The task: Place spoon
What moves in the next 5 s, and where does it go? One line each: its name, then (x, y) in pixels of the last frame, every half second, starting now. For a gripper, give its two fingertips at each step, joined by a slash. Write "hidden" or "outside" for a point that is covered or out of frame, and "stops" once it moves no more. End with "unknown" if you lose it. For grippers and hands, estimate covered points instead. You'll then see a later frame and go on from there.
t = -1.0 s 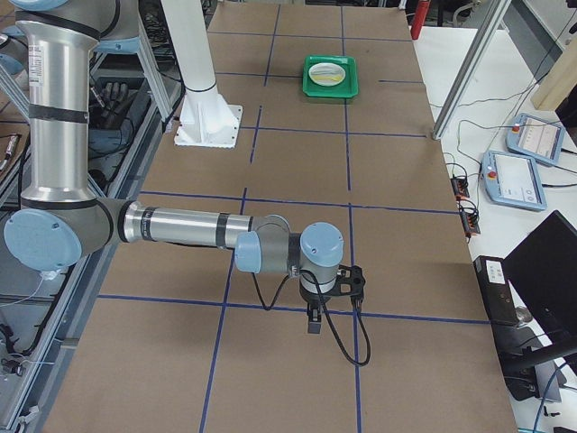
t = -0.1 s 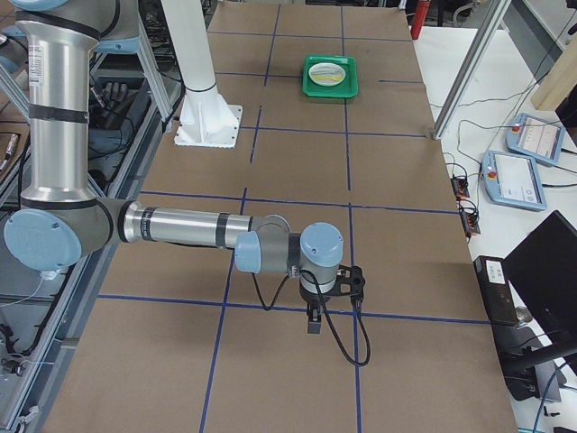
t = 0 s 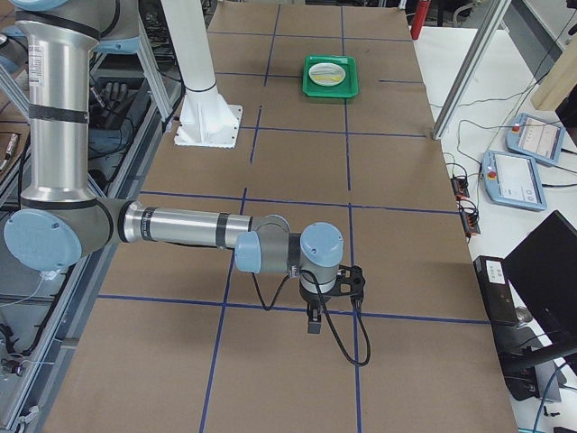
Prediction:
robot's left gripper: outside outside/(322, 1) (332, 24)/(330, 31) (331, 49)/(330, 57) (327, 66)/(326, 75) (325, 74)/(324, 79) (322, 77)/(321, 83) (322, 80)/(321, 84) (322, 80)/(321, 84) (322, 81)/(321, 83) (325, 76)/(324, 78)

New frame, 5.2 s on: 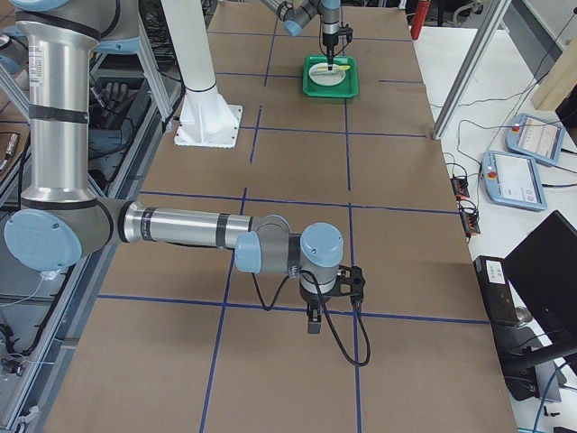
yellow plastic spoon: (335, 68) (331, 78) (329, 84) (326, 88) stops
robot's left gripper: (328, 72)/(328, 74) (325, 81)/(326, 83) (319, 91)/(319, 93) (318, 93)/(318, 95) (317, 92)/(318, 95) (321, 88)/(321, 91) (332, 65)/(334, 72) (338, 34)/(338, 44) outside/(331, 10) outside outside

